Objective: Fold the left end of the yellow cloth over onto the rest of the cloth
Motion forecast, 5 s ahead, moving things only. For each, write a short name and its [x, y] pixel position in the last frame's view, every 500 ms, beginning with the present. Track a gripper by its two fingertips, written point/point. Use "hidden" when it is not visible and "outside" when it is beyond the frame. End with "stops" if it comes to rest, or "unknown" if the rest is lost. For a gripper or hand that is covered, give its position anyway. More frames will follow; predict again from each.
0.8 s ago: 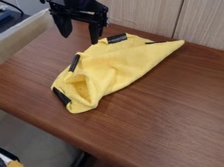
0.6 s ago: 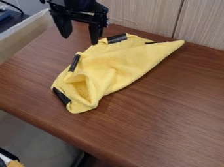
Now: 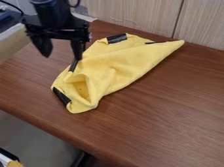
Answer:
yellow cloth: [110, 68] [110, 68] [110, 68] [110, 66] [110, 67] [115, 63] [120, 59] [126, 57] [132, 56] [131, 57] [130, 57]
black robot gripper: [47, 58]/[79, 60] [39, 82]/[72, 82] [41, 104]/[72, 101] [54, 99]/[70, 97] [61, 100]/[68, 99] [66, 73]/[72, 72] [86, 51]/[92, 50] [121, 49]/[127, 48] [137, 58]/[142, 58] [131, 60]/[148, 61] [127, 55]/[151, 57]

